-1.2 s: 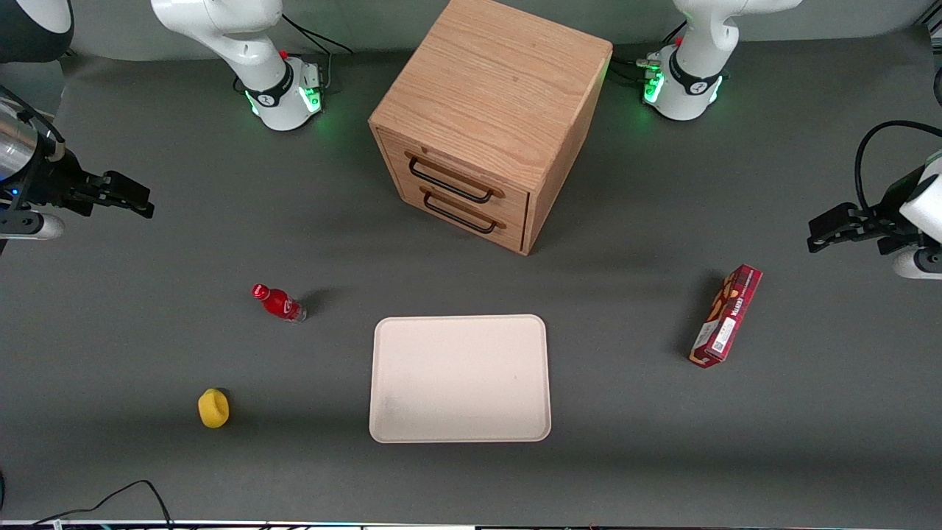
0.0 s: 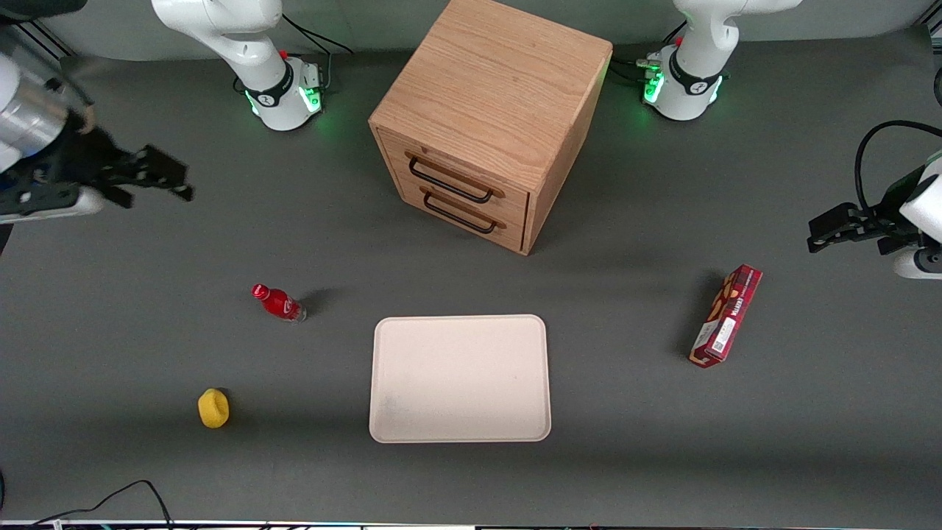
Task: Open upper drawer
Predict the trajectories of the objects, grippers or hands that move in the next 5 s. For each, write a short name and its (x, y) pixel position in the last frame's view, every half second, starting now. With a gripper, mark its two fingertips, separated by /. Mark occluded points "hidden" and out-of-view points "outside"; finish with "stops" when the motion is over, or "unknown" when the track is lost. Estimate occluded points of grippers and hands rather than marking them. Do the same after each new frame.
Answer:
upper wooden drawer with black handle: (483, 124) (483, 124) (483, 124) (483, 124) (483, 124) (483, 124) (474, 141) (457, 172) (446, 192) (437, 208) (428, 223)
gripper: (133, 203)/(188, 197) (265, 175)/(313, 141) (371, 198)/(391, 149) (418, 225)/(428, 178) (441, 220)/(452, 175) (447, 229)/(459, 186) (439, 265)/(452, 222) (426, 284)/(441, 242) (407, 306)/(423, 264) (378, 332)/(394, 289) (356, 348)/(374, 301)

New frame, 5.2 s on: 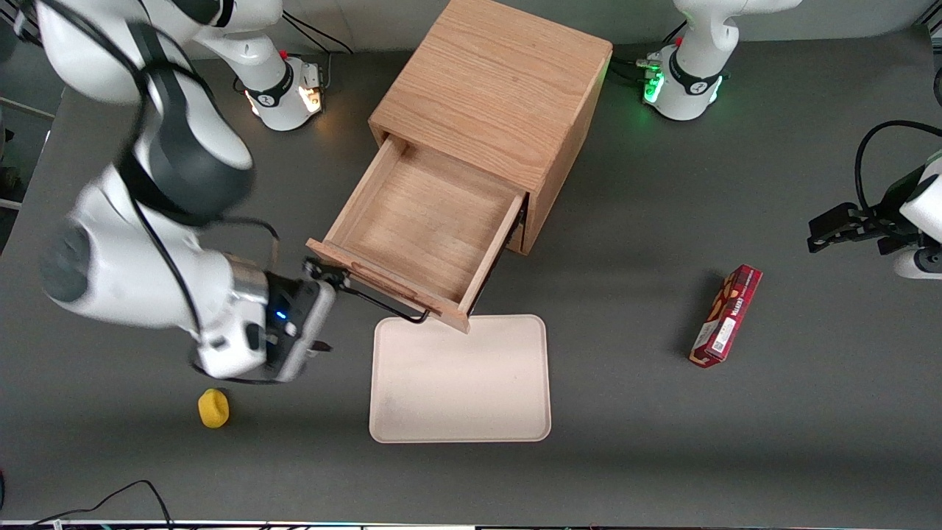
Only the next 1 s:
gripper: (323, 341)/(351, 290) (191, 248)/(247, 219) (121, 217)/(175, 210)

